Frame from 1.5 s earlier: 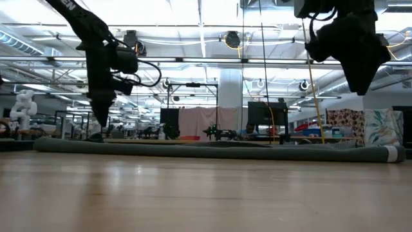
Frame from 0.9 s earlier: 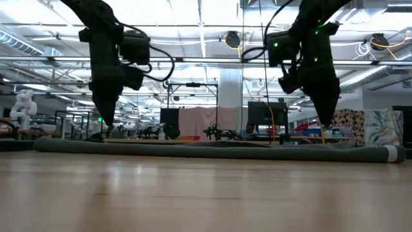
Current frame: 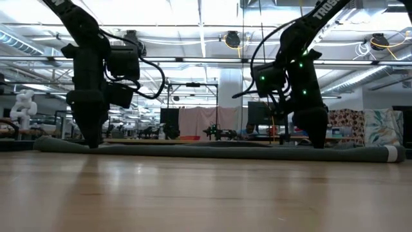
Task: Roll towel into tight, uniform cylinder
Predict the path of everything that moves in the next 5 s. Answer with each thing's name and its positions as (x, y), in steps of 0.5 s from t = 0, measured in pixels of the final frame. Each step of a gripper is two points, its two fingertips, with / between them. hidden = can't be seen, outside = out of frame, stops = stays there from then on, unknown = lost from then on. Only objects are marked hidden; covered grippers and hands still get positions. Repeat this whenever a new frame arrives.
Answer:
gray waffle towel with white stripe: (220, 152) (220, 152) (220, 152) (220, 152) (220, 152) (224, 152) (237, 153) (261, 154) stops
robot's left gripper: (95, 149)/(94, 148) (95, 153)/(93, 153) (105, 139)/(103, 138) (118, 112)/(119, 108) (115, 121)/(116, 118) (117, 130)/(118, 130) (133, 158)/(133, 158) (154, 146)/(154, 146) (143, 121)/(143, 121) (125, 98)/(125, 98) (112, 91)/(112, 91)
robot's right gripper: (320, 153)/(320, 147) (323, 149)/(322, 141) (319, 139)/(321, 132) (308, 107)/(315, 110) (320, 113)/(320, 113) (325, 141)/(325, 141) (363, 164)/(363, 164) (337, 126)/(337, 126) (349, 94)/(349, 94) (365, 138)/(365, 138) (398, 153)/(399, 153)

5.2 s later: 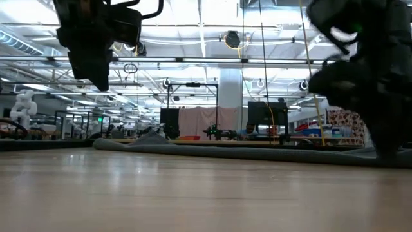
gray waffle towel with white stripe: (261, 154) (264, 155) (268, 155) (274, 164) (274, 164) (274, 164) (248, 168) (227, 170) stops
robot's left gripper: (106, 89)/(106, 89) (70, 72)/(70, 72) (49, 68)/(49, 67) (56, 72)/(56, 72) (66, 73)/(66, 73) (76, 89)/(76, 88) (92, 97)/(92, 97) (96, 120)/(96, 120) (84, 111)/(88, 105) (57, 107)/(53, 99) outside
robot's right gripper: (387, 159)/(387, 159) (385, 135)/(385, 135) outside (292, 151)/(292, 151) (323, 92)/(323, 92) (294, 159)/(294, 159) (227, 173)/(227, 173) (204, 127)/(204, 127) (223, 60)/(223, 60) outside outside/(197, 38)

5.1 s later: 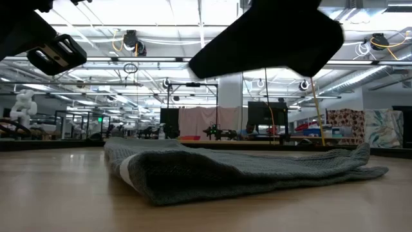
gray waffle towel with white stripe: (227, 170) (227, 170) (227, 170) (229, 171) (225, 164) (220, 157) (219, 157) (212, 140) (209, 142) (228, 150) (242, 148)
robot's left gripper: outside outside (53, 46)/(26, 37) (77, 44)/(34, 35) (117, 114)/(37, 134) (144, 122)/(100, 145) (125, 124)/(123, 124) (139, 74)/(138, 74) (142, 96)/(142, 95) (182, 100)/(182, 100) (203, 76)/(203, 76)
robot's right gripper: outside/(187, 68) (121, 131)/(162, 136) (145, 158)/(160, 156) (157, 174)/(157, 174) (150, 105)/(150, 105) (145, 100)/(145, 100) (152, 108)/(153, 108) outside outside/(228, 14) outside/(240, 66) (185, 55)/(221, 99)

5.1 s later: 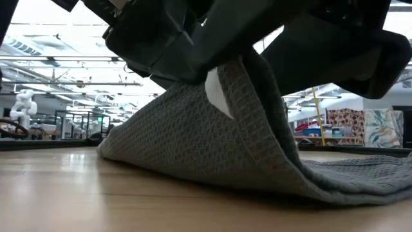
gray waffle towel with white stripe: (245, 147) (269, 149) (282, 153) (280, 160) (277, 168) (277, 168) (277, 169) (273, 163) (263, 147) (251, 130) (247, 117)
robot's left gripper: (203, 76)/(203, 76) (194, 107)/(185, 98) (126, 119)/(116, 119) (97, 128)/(90, 130) (95, 132)/(79, 135) (80, 144)/(64, 148) (86, 136)/(71, 140) (94, 139)/(79, 142) (74, 146)/(73, 146) (37, 122)/(37, 122) (45, 102)/(45, 102)
robot's right gripper: (196, 69)/(225, 102) (227, 84)/(228, 87) (377, 131)/(377, 131) outside outside outside outside outside outside outside outside

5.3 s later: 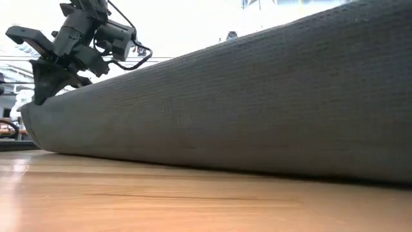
gray waffle towel with white stripe: (245, 110) (246, 133) (247, 157) (248, 169) (248, 173) (248, 178) stops
robot's left gripper: (37, 103)/(37, 103) (49, 105)/(49, 105) (51, 95)/(51, 95) (77, 125)/(77, 125) (90, 132)/(89, 132) (103, 134)/(98, 133) (103, 116)/(99, 113) (102, 129)/(99, 125) (99, 127)/(94, 119) (83, 138)/(80, 133) (95, 135)/(95, 135)
robot's right gripper: outside outside outside outside outside outside outside outside outside outside (264, 132)/(271, 138)

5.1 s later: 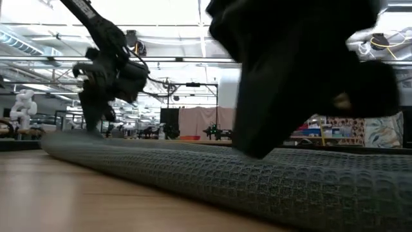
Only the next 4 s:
gray waffle towel with white stripe: (251, 178) (246, 172) (261, 174) (272, 174) (274, 174) (274, 174) (270, 171) (270, 169) (276, 168)
robot's left gripper: (88, 128)/(88, 128) (95, 78)/(95, 78) (112, 120)/(112, 120) (138, 128)/(138, 128) (136, 120)/(136, 119) (132, 138)/(133, 134) (132, 123)/(132, 123) (141, 98)/(141, 98) (153, 94)/(153, 94)
robot's right gripper: (244, 152)/(249, 156) (187, 162)/(187, 162) (234, 65)/(234, 66) (275, 85)/(275, 85) (255, 61)/(255, 61) (249, 59)/(249, 59) (293, 124)/(293, 124) (220, 105)/(220, 105) (179, 161)/(179, 161)

